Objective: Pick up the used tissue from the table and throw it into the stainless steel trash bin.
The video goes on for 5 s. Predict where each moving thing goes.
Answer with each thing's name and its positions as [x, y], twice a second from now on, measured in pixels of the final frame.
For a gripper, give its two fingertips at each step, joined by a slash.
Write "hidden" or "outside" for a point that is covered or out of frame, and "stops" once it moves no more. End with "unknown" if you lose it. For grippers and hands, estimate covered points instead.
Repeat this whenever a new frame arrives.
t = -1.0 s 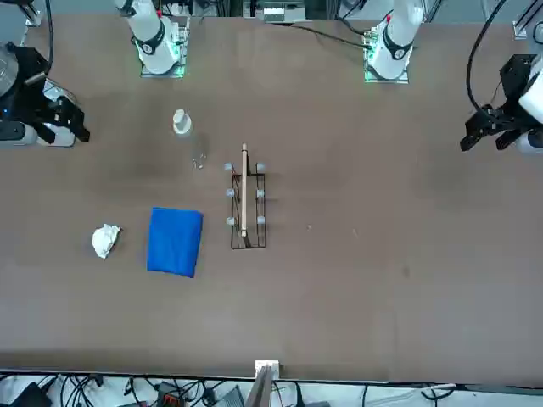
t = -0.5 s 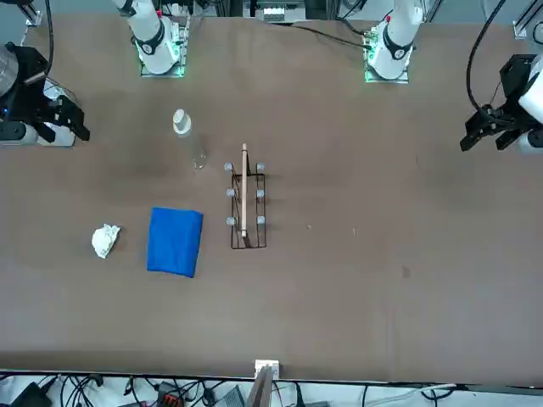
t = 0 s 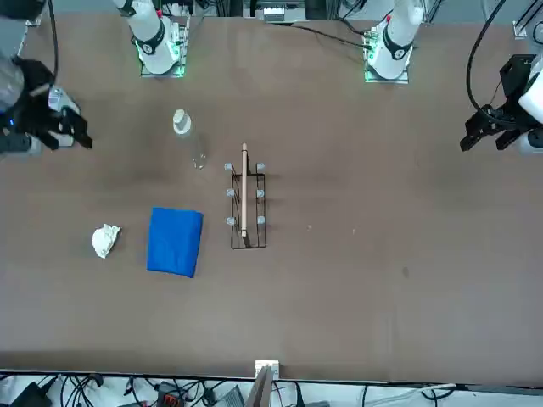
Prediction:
crumpled white tissue: [105, 240] [105, 240] [105, 240] [105, 240] [105, 240] [105, 240] [106, 238] [102, 231] [84, 207] [53, 174] [35, 145]
left gripper: [90, 147]/[55, 148] [91, 201]/[59, 207] [103, 230]/[75, 238] [109, 236]/[84, 242] [111, 236]/[87, 242] [112, 236]/[91, 242] [114, 234]/[98, 238] [108, 227]/[91, 232] [87, 204]/[70, 208] [58, 172]/[39, 175] [40, 143]/[21, 148]

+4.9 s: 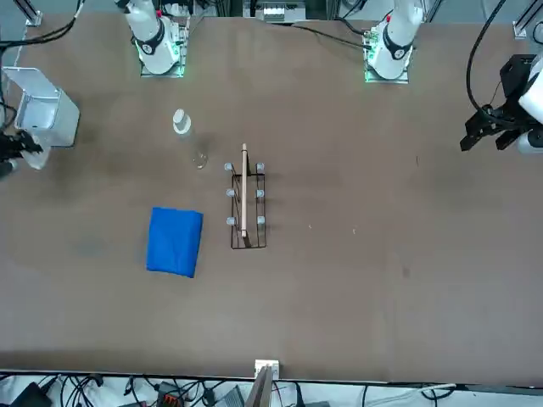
crumpled white tissue: [36, 153] [31, 124] [36, 112] [40, 112] [42, 121] hidden hidden hidden hidden hidden hidden
left gripper: [42, 150]/[22, 154] [36, 122]/[16, 128] [41, 107]/[23, 116] [40, 103]/[22, 111] [35, 115]/[12, 120] [31, 149]/[2, 154] [52, 177]/[18, 192] [77, 169]/[41, 176] [88, 136]/[50, 141] [88, 119]/[49, 123] [86, 117]/[48, 120]

